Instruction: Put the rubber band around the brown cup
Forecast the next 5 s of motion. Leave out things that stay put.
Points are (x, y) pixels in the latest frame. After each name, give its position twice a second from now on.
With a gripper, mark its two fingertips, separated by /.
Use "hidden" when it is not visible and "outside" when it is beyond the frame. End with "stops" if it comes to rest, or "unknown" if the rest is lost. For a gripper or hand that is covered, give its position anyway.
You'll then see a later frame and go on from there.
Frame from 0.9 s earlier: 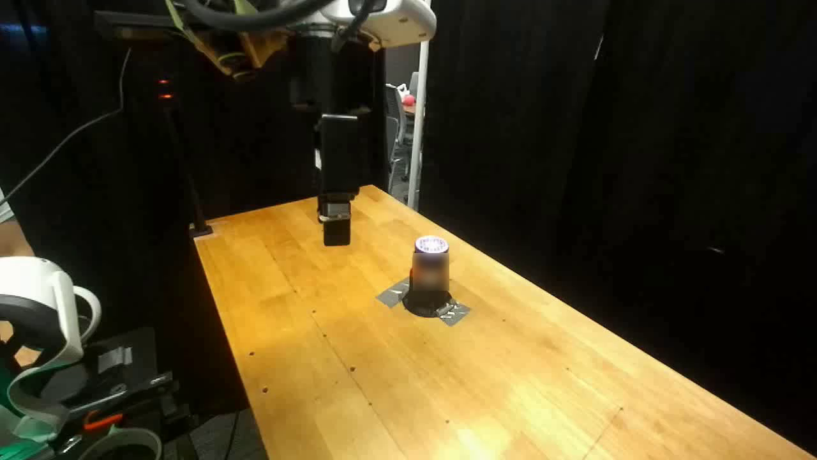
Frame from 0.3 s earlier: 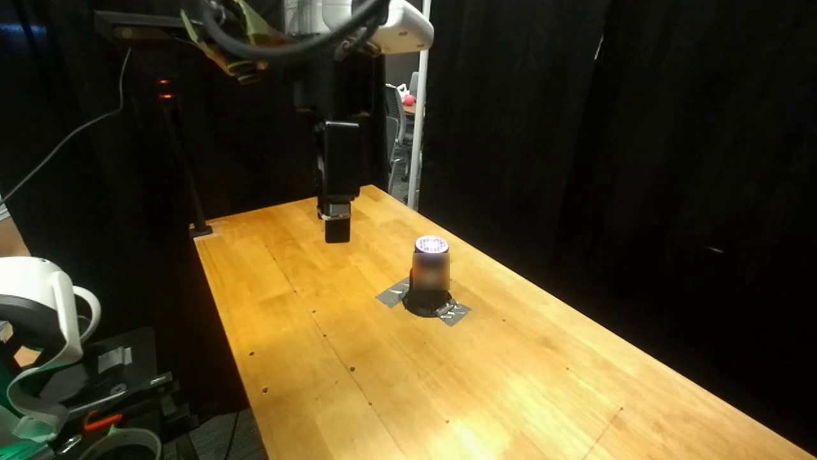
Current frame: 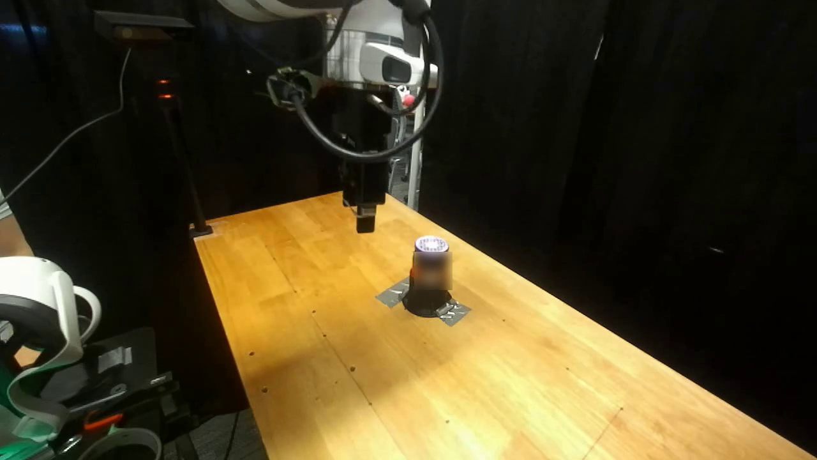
thin rubber band: (359, 213) (408, 218) (438, 230) (442, 244) (441, 253) (433, 256) (426, 260) (421, 266) (423, 267) (428, 265) (430, 264)
gripper: (366, 232)/(352, 207) (419, 234)/(400, 210) (450, 245)/(430, 222) (456, 261)/(436, 237) (449, 274)/(429, 250) (441, 273)/(423, 246) (426, 277)/(410, 248) (413, 285)/(400, 259) (408, 285)/(404, 276) (407, 266)/(406, 260) (405, 246)/(404, 240)

